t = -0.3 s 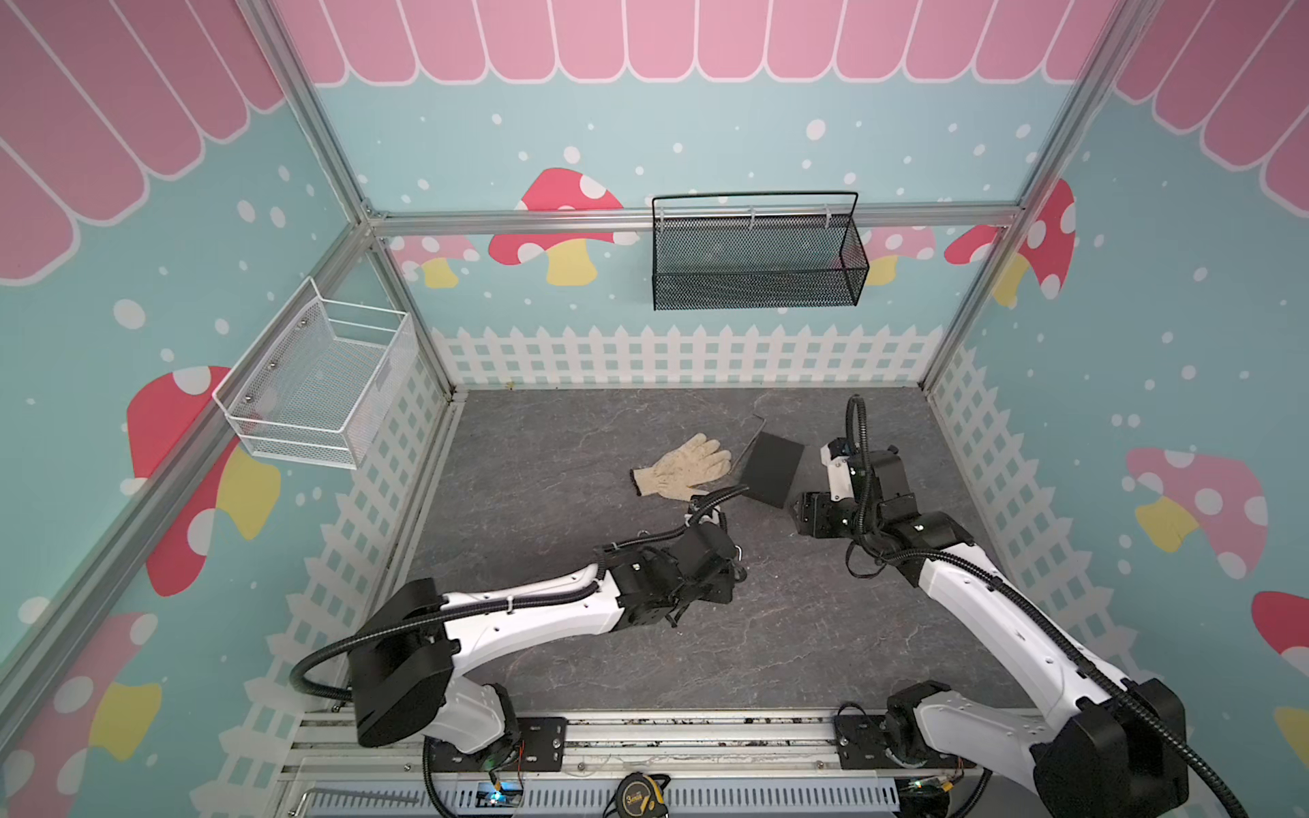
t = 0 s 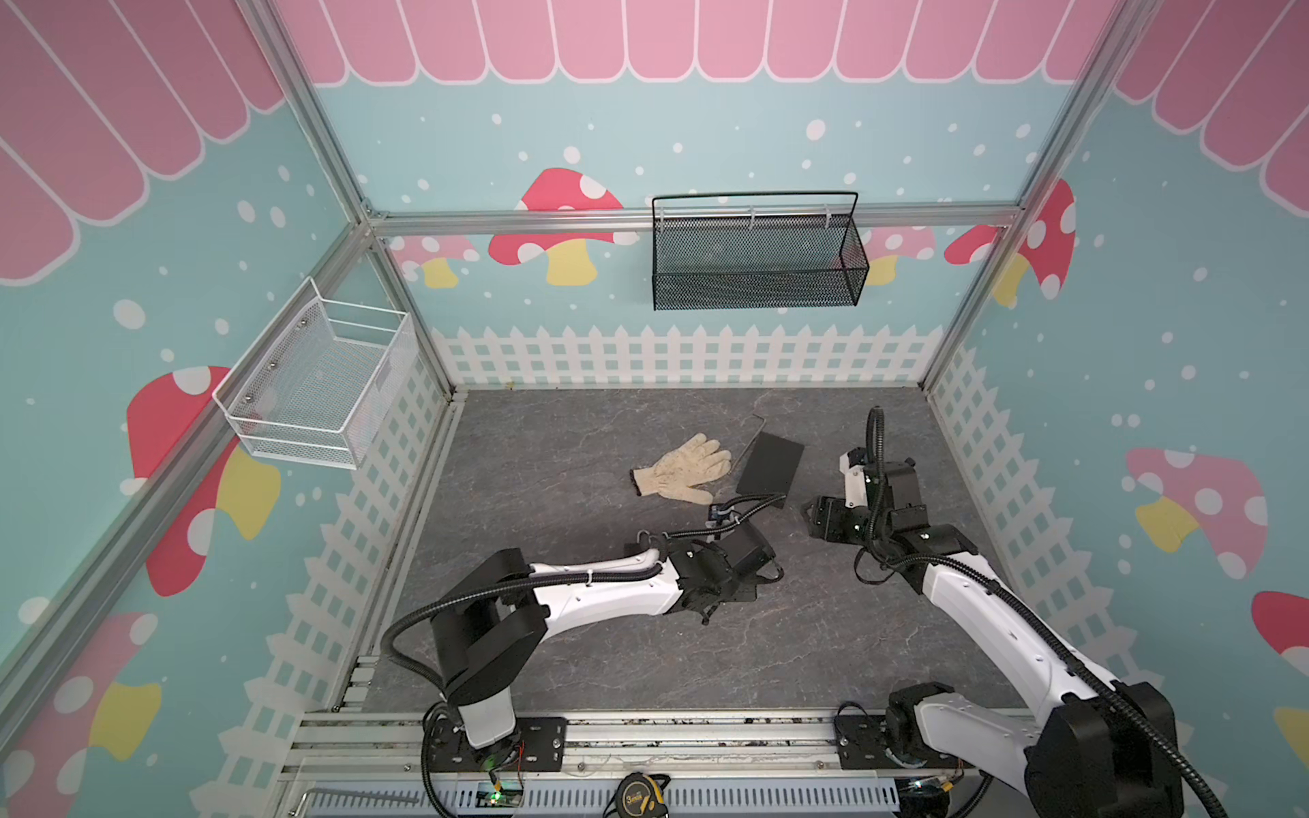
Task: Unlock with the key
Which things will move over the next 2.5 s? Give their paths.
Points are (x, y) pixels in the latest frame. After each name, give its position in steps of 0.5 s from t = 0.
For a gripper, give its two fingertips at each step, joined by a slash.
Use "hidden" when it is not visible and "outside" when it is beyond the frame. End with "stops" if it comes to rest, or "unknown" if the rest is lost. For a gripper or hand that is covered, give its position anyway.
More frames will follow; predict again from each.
robot's left gripper: (733, 576)/(741, 576) (731, 570)/(739, 569) (724, 570)/(738, 569) (710, 551)/(745, 547) (497, 477)/(547, 455) (485, 511)/(534, 497)
robot's right gripper: (802, 509)/(837, 514) (816, 507)/(850, 515) (815, 513)/(847, 521) (831, 498)/(869, 508) (885, 508)/(938, 529) (856, 503)/(909, 507)

